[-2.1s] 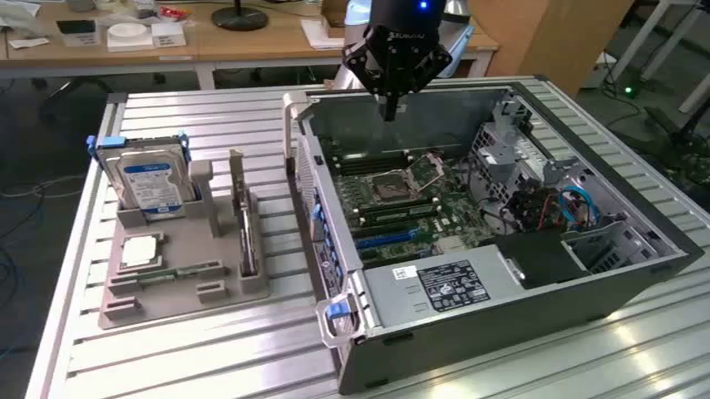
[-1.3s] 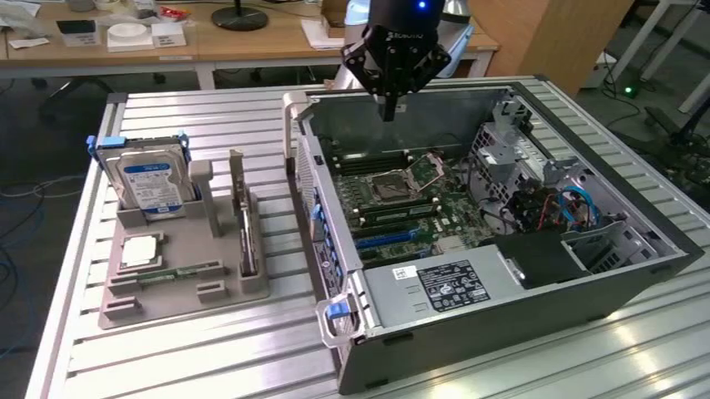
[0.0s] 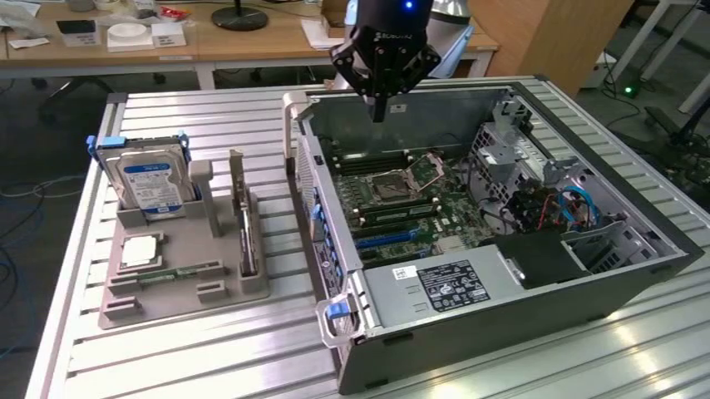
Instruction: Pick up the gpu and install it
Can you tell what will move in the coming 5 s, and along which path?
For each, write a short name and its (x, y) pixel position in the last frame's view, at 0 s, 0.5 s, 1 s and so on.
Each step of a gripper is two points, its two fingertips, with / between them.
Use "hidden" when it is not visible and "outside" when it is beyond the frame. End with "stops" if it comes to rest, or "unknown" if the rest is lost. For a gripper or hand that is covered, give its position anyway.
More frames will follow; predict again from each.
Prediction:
gripper: (376, 120)/(375, 120) (372, 120)/(372, 120) (368, 120)/(368, 120) (364, 121)/(364, 121) (361, 121)/(360, 121) (357, 121)/(356, 121) (353, 122)/(352, 122) (348, 122)/(348, 122) (343, 123)/(342, 123) (333, 124)/(333, 124) (324, 125)/(324, 125)

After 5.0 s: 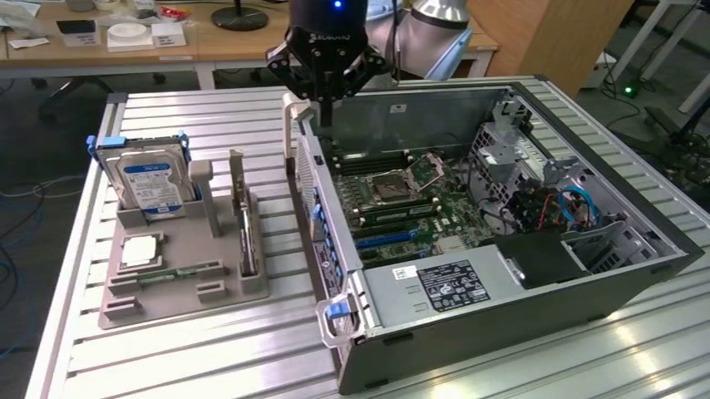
gripper: (324, 125)/(324, 125) (315, 126)/(314, 126) (306, 126)/(305, 126) (296, 127)/(296, 127) (287, 128)/(286, 128) (277, 129)/(277, 129) (268, 130)/(267, 130) (259, 131)/(259, 131) (251, 132)/(250, 132) (242, 133)/(242, 133) (234, 133)/(234, 133)

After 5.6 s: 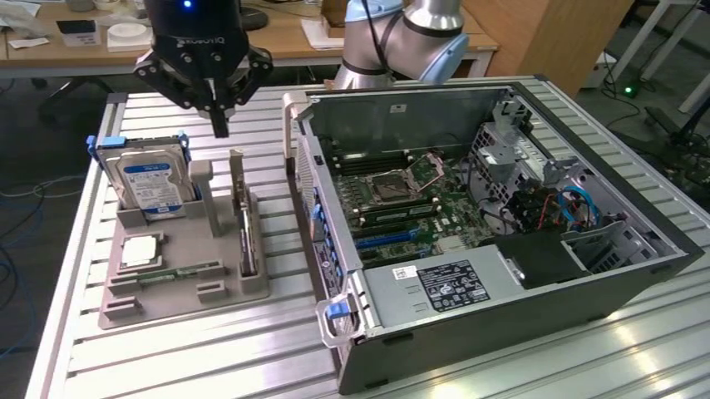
gripper: (223, 135)/(222, 135) (217, 135)/(216, 135) (217, 135)/(216, 135) (217, 135)/(216, 135) (217, 135)/(216, 135) (225, 135)/(207, 136) (233, 133)/(199, 136) (236, 132)/(195, 135) (236, 135)/(195, 138) (237, 137)/(196, 141) (238, 141)/(198, 146)

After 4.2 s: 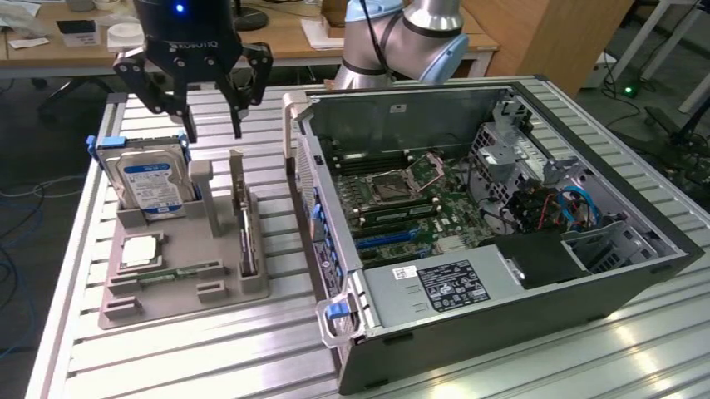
gripper: (236, 135)/(196, 139) (237, 139)/(197, 143) (238, 143)/(199, 148) (239, 148)/(200, 153) (239, 151)/(200, 157) (240, 154)/(201, 159) (243, 155)/(198, 162) (244, 158)/(199, 164) (244, 163)/(200, 170) (245, 169)/(201, 175) (246, 174)/(203, 180)

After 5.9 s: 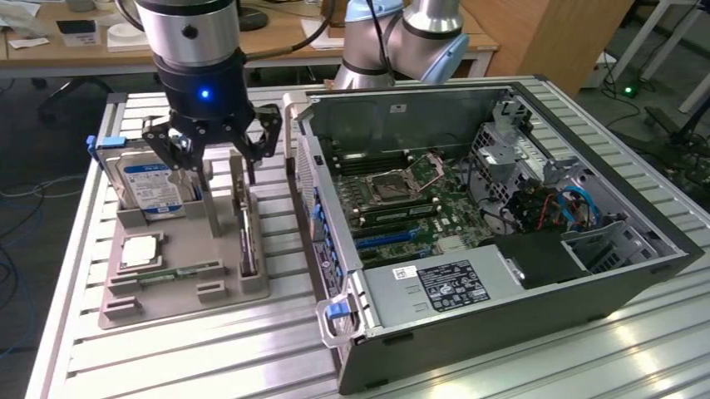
gripper: (250, 181)/(208, 187) (251, 186)/(209, 192) (253, 192)/(211, 198) (254, 196)/(213, 202) (256, 201)/(216, 207) (258, 206)/(218, 212) (258, 210)/(219, 216) (259, 215)/(220, 221) (260, 219)/(221, 225) (261, 223)/(223, 229) (261, 227)/(224, 232)

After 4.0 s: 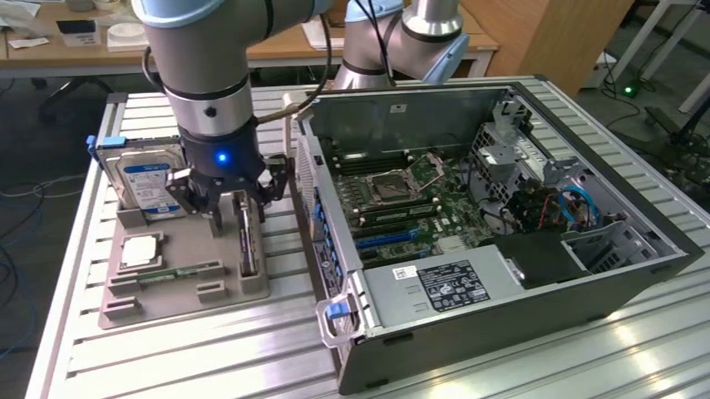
gripper: (260, 219)/(221, 225) (261, 223)/(223, 229) (261, 227)/(224, 232) (262, 229)/(225, 234) (262, 232)/(226, 238) (262, 234)/(226, 239) (262, 234)/(227, 239) (259, 235)/(233, 239) stops

